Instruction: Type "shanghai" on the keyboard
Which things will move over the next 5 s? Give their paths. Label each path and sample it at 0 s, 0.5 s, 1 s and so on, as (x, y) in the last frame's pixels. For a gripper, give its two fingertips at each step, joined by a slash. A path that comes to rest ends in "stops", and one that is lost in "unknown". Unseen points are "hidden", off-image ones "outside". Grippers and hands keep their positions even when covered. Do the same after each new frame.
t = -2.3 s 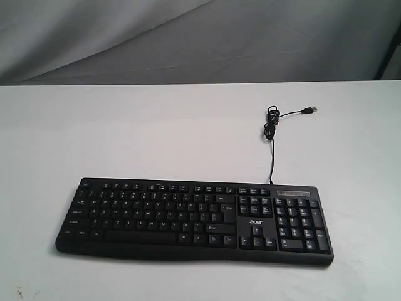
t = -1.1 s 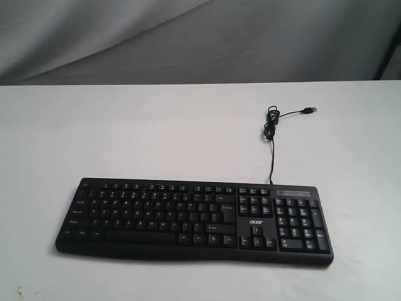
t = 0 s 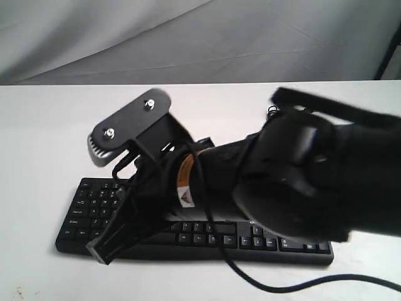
robot's right gripper: (123, 194)/(123, 194) (87, 188)/(87, 188) (88, 199)/(88, 199) (97, 203)/(97, 203) (96, 207)/(96, 207) (96, 208)/(96, 208) (100, 211)/(100, 211) (122, 191)/(122, 191) (144, 208)/(144, 208) (145, 212)/(145, 212) (121, 197)/(121, 197)

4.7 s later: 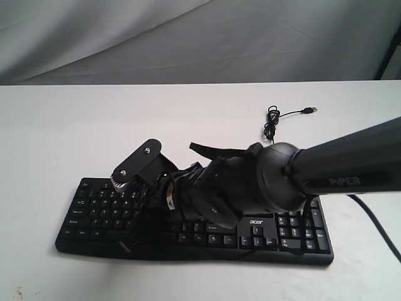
robot's right gripper: (144, 208)/(144, 208) (90, 194)/(90, 194) (86, 201)/(86, 201) (86, 202)/(86, 202) (82, 206)/(82, 206) (85, 213)/(85, 213) (90, 210)/(90, 210) (93, 192)/(93, 192) (150, 218)/(150, 218) (149, 217)/(149, 217) (149, 223)/(149, 223)

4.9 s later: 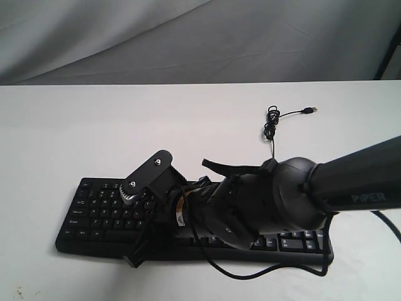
robot's right gripper: (149, 221)/(149, 221) (149, 222)/(149, 222) (130, 197)/(130, 197) (135, 209)/(135, 209) (135, 211)/(135, 211) (139, 206)/(139, 206) (145, 208)/(145, 208) (145, 212)/(145, 212) (94, 195)/(94, 195) (87, 205)/(87, 205) (89, 210)/(89, 210)

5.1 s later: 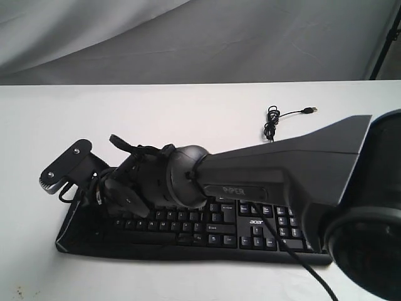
robot's right gripper: (89, 209)/(89, 209) (126, 193)/(126, 193) (165, 198)/(165, 198) (168, 201)/(168, 201) (180, 189)/(180, 189) (210, 204)/(210, 204) (277, 170)/(277, 170) (385, 190)/(385, 190) outside outside outside

